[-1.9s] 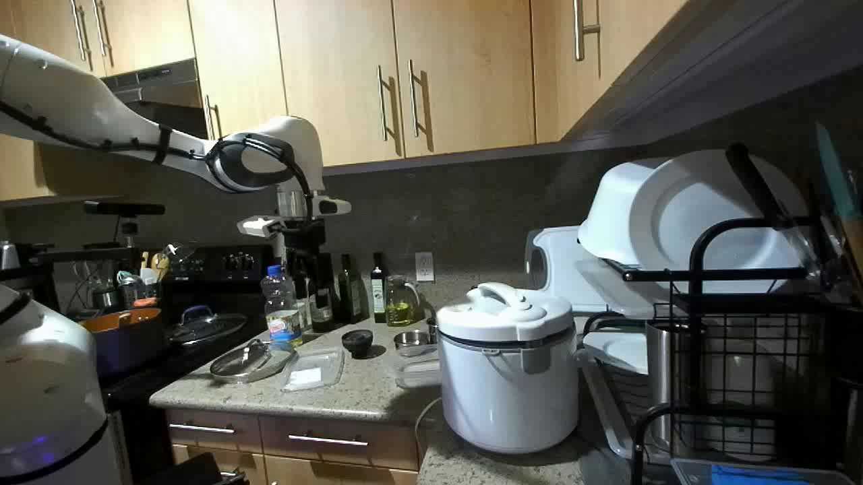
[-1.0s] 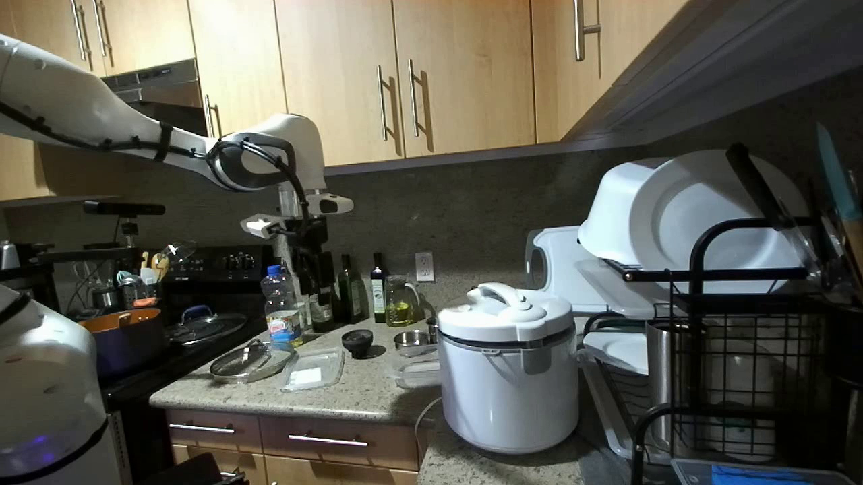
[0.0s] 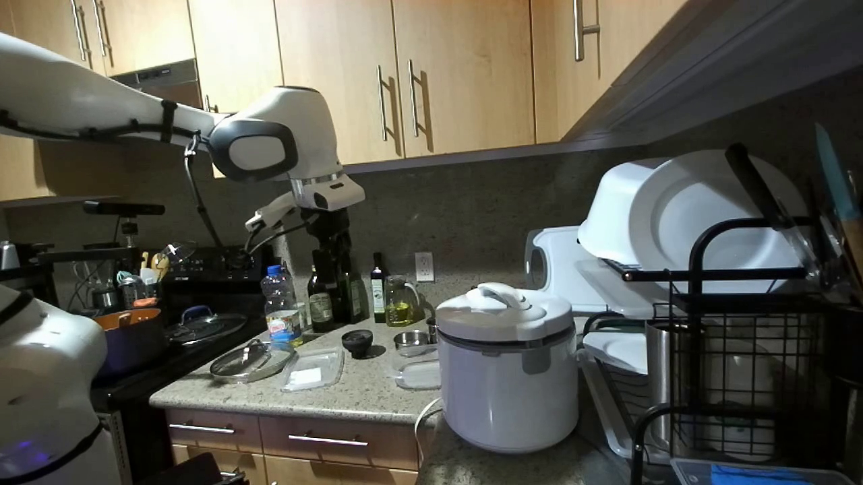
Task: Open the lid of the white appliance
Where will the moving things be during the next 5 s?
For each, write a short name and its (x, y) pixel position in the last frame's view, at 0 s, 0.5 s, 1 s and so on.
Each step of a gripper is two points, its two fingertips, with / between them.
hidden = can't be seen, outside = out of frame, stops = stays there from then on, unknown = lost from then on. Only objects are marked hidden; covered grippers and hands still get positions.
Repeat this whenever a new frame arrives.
gripper: (339, 295)/(347, 272) (353, 278)/(364, 253) (361, 280)/(380, 256) (397, 264)/(425, 245) (419, 256)/(446, 238) (427, 275)/(458, 260) (452, 273)/(484, 260) (480, 282)/(514, 270) (484, 287)/(518, 278) (485, 292)/(508, 286) (491, 291)/(507, 287)

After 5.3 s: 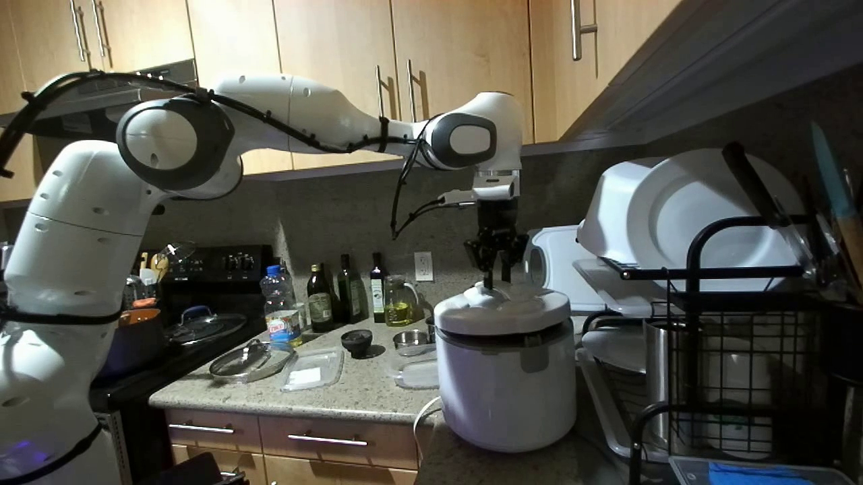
gripper: (490, 288)/(505, 284) (487, 269)/(503, 265) (489, 239)/(503, 234) (467, 249)/(494, 241) (463, 271)/(497, 264) (466, 290)/(504, 286) (471, 294)/(511, 290) (472, 295)/(513, 291) (478, 299)/(519, 295) (485, 304)/(522, 301) (504, 302)/(520, 299)

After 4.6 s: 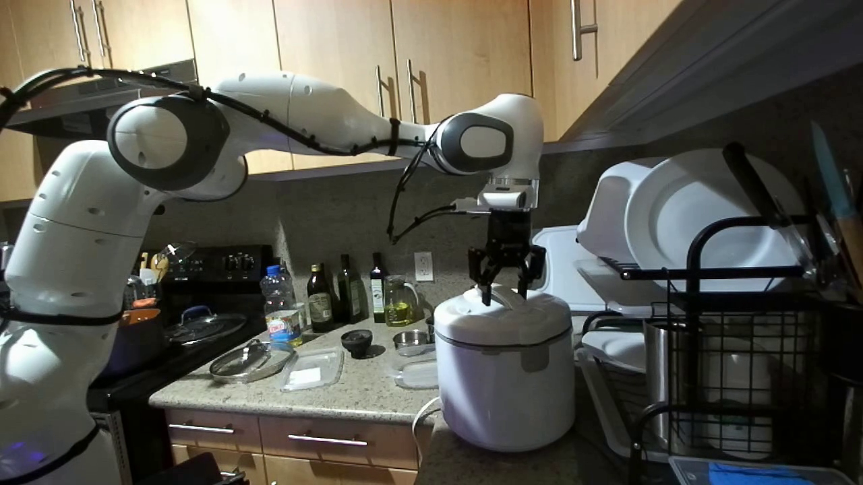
white rice cooker lid: (503, 318) (501, 308) (498, 299) (496, 289) (496, 280) (496, 272) (495, 264) (492, 258) (490, 254) stops
gripper: (488, 304)/(521, 301) (504, 302)/(520, 299) (503, 297)/(519, 294) (496, 273)/(512, 269) (493, 262)/(509, 259) (492, 249)/(507, 245) (489, 241)/(503, 236) (484, 233)/(498, 227) (481, 228)/(494, 223) stops

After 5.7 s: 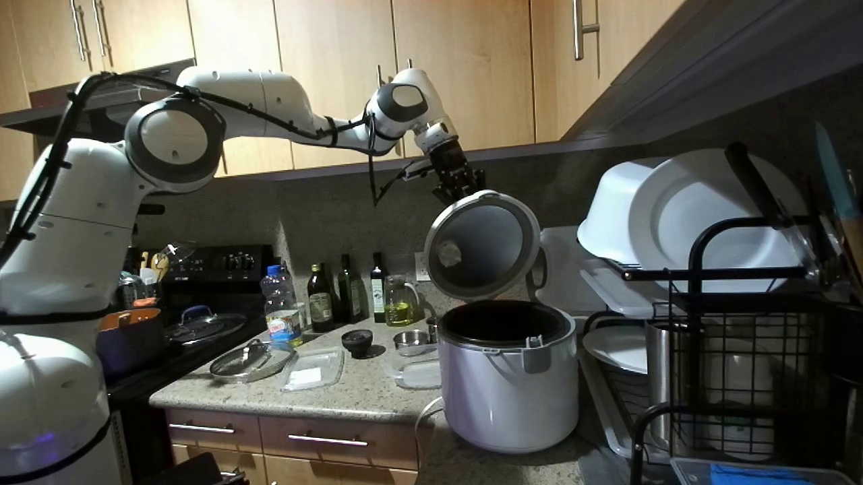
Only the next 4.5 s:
gripper: (472, 221)/(483, 215) (468, 219)/(478, 214) (464, 220)/(473, 215) (460, 221)/(472, 214) (450, 218)/(471, 206) (446, 215)/(465, 203) (433, 203)/(451, 190) (416, 198)/(435, 186) (393, 208)/(410, 199) (370, 222)/(384, 217)

